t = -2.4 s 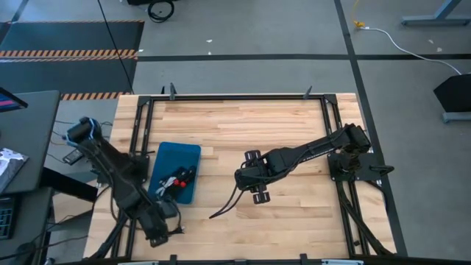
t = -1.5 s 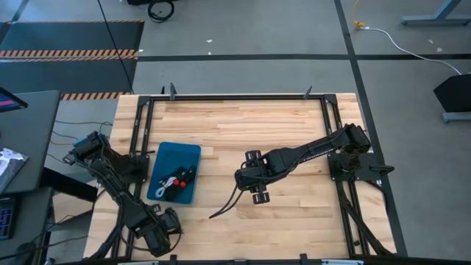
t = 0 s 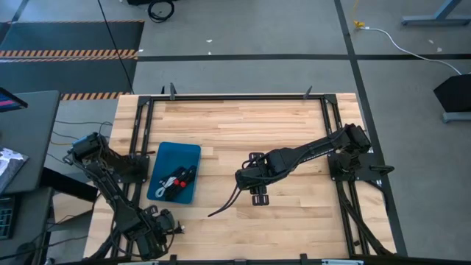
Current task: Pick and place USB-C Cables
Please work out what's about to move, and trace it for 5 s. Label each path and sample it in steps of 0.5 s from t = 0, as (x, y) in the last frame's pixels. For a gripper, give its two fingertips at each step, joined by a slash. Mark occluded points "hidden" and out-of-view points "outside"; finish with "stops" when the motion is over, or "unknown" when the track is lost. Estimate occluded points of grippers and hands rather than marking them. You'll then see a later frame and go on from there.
black coiled USB-C cable: (172, 230) (172, 229) (173, 224) (177, 216) (183, 187) (182, 165) (180, 155) hidden hidden hidden (175, 160)
robot's left gripper: (162, 230)/(165, 240) (163, 227)/(165, 236) (165, 230)/(165, 230) (171, 219)/(171, 219) (175, 189)/(175, 189) (177, 172)/(178, 173) (170, 162)/(171, 162) (167, 158)/(168, 158) (165, 159)/(167, 160) (166, 159)/(172, 161) (173, 160)/(178, 164)
robot's right gripper: (252, 188)/(251, 178) (252, 192)/(252, 182) (252, 192)/(251, 182) (250, 189)/(250, 180) (250, 190)/(250, 181) (251, 192)/(250, 182) (250, 194)/(249, 184) (247, 195)/(246, 185) (246, 197)/(245, 187) (242, 198)/(241, 188) (241, 196)/(239, 186)

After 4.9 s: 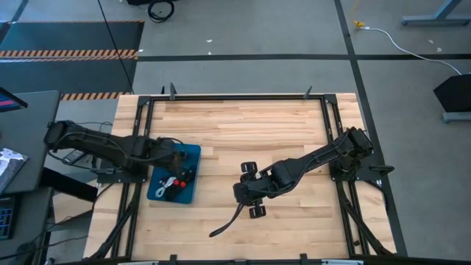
robot's left gripper: (169, 161)/(175, 165) (187, 158)/(190, 165) (180, 164)/(183, 171) (178, 147)/(182, 155) (178, 142)/(181, 149) (161, 150)/(165, 153) (156, 158)/(157, 159) (153, 166)/(154, 166) (149, 165)/(156, 168) (150, 167)/(155, 169) (163, 168)/(167, 170)
robot's right gripper: (242, 197)/(240, 187) (235, 194)/(231, 185) (219, 169)/(215, 160) (215, 155)/(211, 147) (204, 162)/(199, 155) (214, 151)/(210, 143) (227, 156)/(223, 148) (227, 160)/(223, 152) (227, 167)/(223, 159) (232, 170)/(228, 162) (235, 172)/(231, 164)

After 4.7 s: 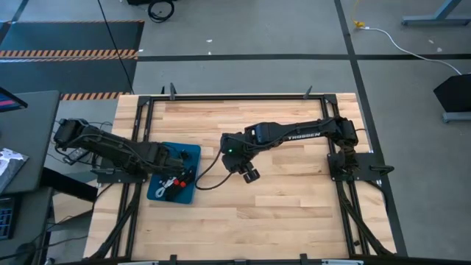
black coiled USB-C cable: (177, 160) (179, 159) (180, 159) hidden hidden hidden hidden (205, 158) stops
teal plastic bin: (174, 172) (174, 172) (174, 172) (177, 173) (187, 172) (202, 171) (206, 170) stops
robot's left gripper: (151, 167)/(156, 169) (177, 171)/(180, 173) (185, 174)/(189, 176) (193, 179)/(196, 181) (205, 174)/(207, 175) (220, 170)/(222, 172) (217, 166)/(219, 169) (194, 162)/(196, 165) (191, 174)/(193, 177) (192, 190)/(193, 194) (195, 200)/(196, 204)
robot's right gripper: (235, 171)/(231, 164) (237, 172)/(233, 164) (241, 172)/(237, 164) (243, 172)/(239, 164) (255, 173)/(252, 166) (268, 177)/(265, 169) (266, 178)/(263, 170) (254, 184)/(247, 179) (237, 182)/(230, 177) (233, 185)/(226, 180) (230, 182)/(223, 177)

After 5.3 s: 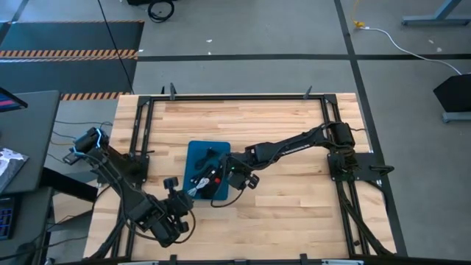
black coiled USB-C cable: (206, 158) (223, 155) hidden hidden hidden hidden hidden hidden hidden hidden hidden
teal plastic bin: (207, 170) (223, 167) (230, 164) (235, 161) (240, 158) (237, 158) stops
robot's left gripper: (192, 197)/(193, 201) (193, 195)/(194, 199) (194, 196)/(195, 200) (196, 198)/(196, 202) (197, 199)/(197, 203) (198, 200)/(198, 204) (198, 201)/(199, 205) (198, 202)/(199, 206) (198, 203)/(198, 207) (219, 215)/(219, 219) (249, 191)/(248, 195)
robot's right gripper: (232, 179)/(226, 174) (247, 175)/(242, 170) (248, 178)/(246, 175) (241, 183)/(240, 183) (236, 180)/(236, 180) (232, 179)/(232, 178) (231, 179)/(231, 179) (231, 180)/(231, 179) (229, 183)/(228, 177) (226, 180)/(225, 174) (258, 160)/(258, 153)

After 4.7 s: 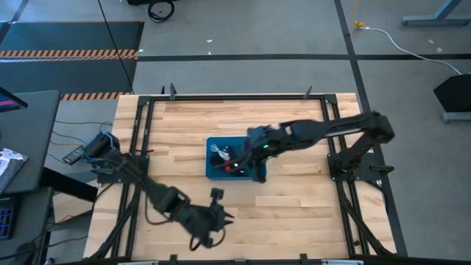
robot's left gripper: (233, 217)/(233, 221) (251, 171)/(251, 175) (231, 157)/(231, 158) (196, 153)/(196, 153) (189, 150)/(189, 150) (191, 151)/(191, 151) (191, 147)/(191, 147) (185, 137)/(185, 137) (183, 133)/(183, 133) (189, 138)/(189, 138) (190, 141)/(190, 141)
robot's right gripper: (236, 168)/(236, 162) (265, 165)/(265, 158) (280, 163)/(280, 161) (297, 155)/(297, 155) (300, 161)/(300, 161) (294, 158)/(294, 158) (291, 156)/(291, 156) (294, 150)/(294, 150) (295, 140)/(295, 140) (289, 148)/(289, 147) (288, 149)/(288, 149)

